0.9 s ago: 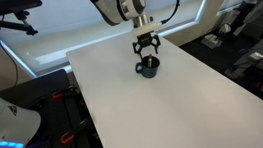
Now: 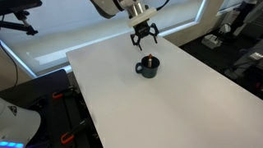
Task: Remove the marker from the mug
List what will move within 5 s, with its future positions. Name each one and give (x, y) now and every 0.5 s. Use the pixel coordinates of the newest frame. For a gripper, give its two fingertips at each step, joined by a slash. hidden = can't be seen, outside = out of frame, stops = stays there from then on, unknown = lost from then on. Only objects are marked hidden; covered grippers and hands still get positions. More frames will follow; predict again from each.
brown and white marker: (150, 64) (150, 64) (150, 64) (150, 64) (150, 64) (156, 66) (163, 69) (164, 67) (166, 57) (164, 43) (158, 47)
dark teal mug: (149, 67) (149, 67) (149, 67) (149, 67) (149, 67) (151, 69) (165, 72) stops
gripper: (156, 43)/(142, 50) (156, 43)/(142, 50) (163, 48)/(149, 56) (163, 50)/(149, 57) (162, 52)/(150, 58) (161, 58)/(156, 60) (162, 59)/(159, 60) (162, 59)/(159, 60) (164, 48)/(161, 50) (160, 31)/(157, 33) (153, 37)/(151, 39)

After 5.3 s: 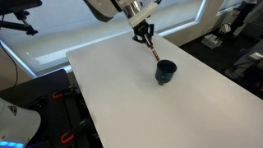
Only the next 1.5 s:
brown and white marker: (155, 54) (155, 60) (157, 62) (154, 64)
gripper: (151, 45)/(149, 46) (153, 52)/(151, 53) (155, 53)/(153, 54) (157, 52)/(152, 55)

